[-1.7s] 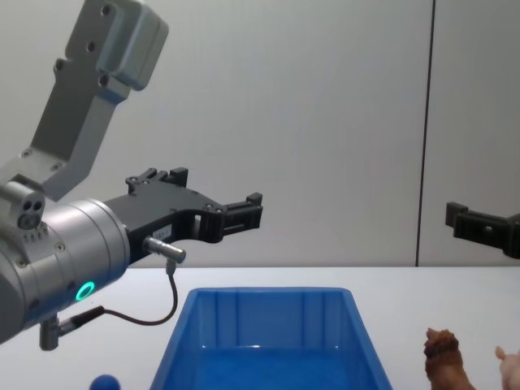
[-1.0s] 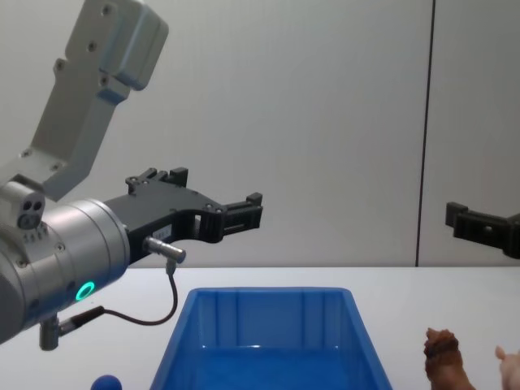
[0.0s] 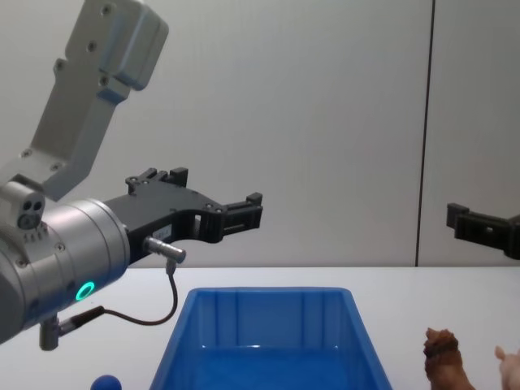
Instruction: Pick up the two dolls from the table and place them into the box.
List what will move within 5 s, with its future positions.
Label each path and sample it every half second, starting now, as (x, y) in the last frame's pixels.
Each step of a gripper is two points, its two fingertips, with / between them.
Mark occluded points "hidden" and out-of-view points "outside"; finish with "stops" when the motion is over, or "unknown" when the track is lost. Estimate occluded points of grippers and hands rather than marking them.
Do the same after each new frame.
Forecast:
pink toy pig: (514, 376) (514, 376) (514, 376) (514, 376) (514, 376) (514, 376) (515, 372) (516, 334) (496, 270) (428, 247) (327, 306)
right gripper: (457, 214)/(518, 206) (473, 257)/(518, 248) (489, 300)/(518, 290) (501, 342)/(518, 332) (498, 371)/(518, 361) outside outside (507, 359)/(518, 354) (478, 294)/(500, 288) (403, 269)/(434, 263) (317, 283)/(358, 275)

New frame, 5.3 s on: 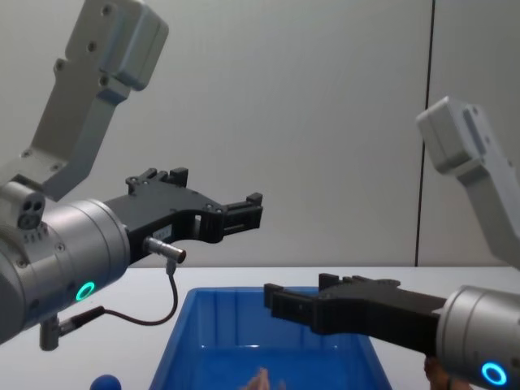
pink toy pig: (262, 385) (272, 388) (272, 388) (272, 388) (272, 388) (272, 388) (272, 388) (272, 388) (272, 388) (272, 388) (257, 388)
brown toy lion: (448, 370) (448, 370) (448, 370) (448, 370) (448, 370) (448, 370) (437, 369) (430, 315) (401, 247) (327, 252) (272, 368)
right gripper: (272, 295)/(327, 284) (288, 293)/(358, 281) (334, 319)/(409, 306) (380, 344)/(459, 332) (416, 365)/(500, 352) outside outside (427, 351)/(457, 344) (398, 280)/(429, 274) (327, 282)/(356, 276) (280, 291)/(334, 277)

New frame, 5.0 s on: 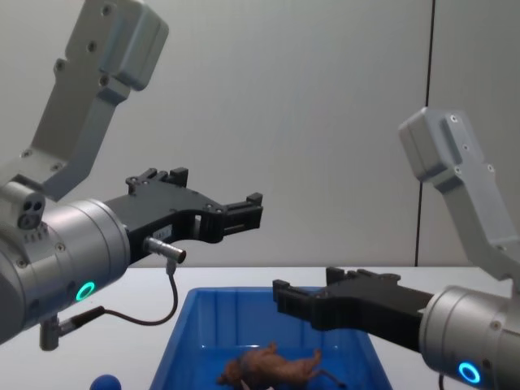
left gripper: (180, 176)/(256, 202) (180, 176)/(256, 202) (180, 176)/(256, 202) (180, 176)/(256, 202) (134, 194)/(212, 217) (106, 234)/(184, 256) (82, 280)/(160, 301) (58, 327)/(136, 346) (52, 346)/(128, 368) (66, 353)/(137, 377) (83, 368)/(133, 388)
right gripper: (280, 291)/(334, 277) (325, 274)/(395, 259) (369, 267)/(449, 253) (414, 266)/(498, 254) (422, 266)/(507, 255) (425, 266)/(509, 255) stops

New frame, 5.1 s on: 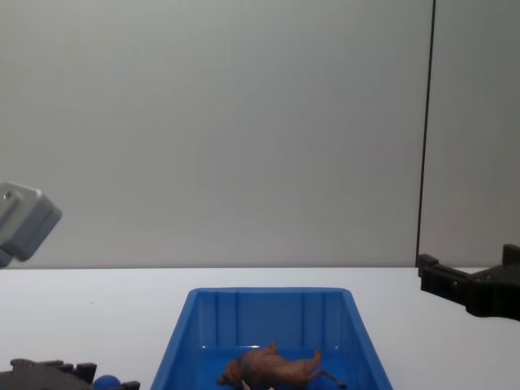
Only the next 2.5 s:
blue rounded toy: (106, 388) (106, 388) (115, 348) (147, 268) (199, 220) (234, 340)
left gripper: (86, 372)/(132, 388) (90, 380)/(126, 388) (99, 331)/(130, 339) (128, 250)/(158, 258) (177, 201)/(207, 207) (236, 175)/(276, 191)

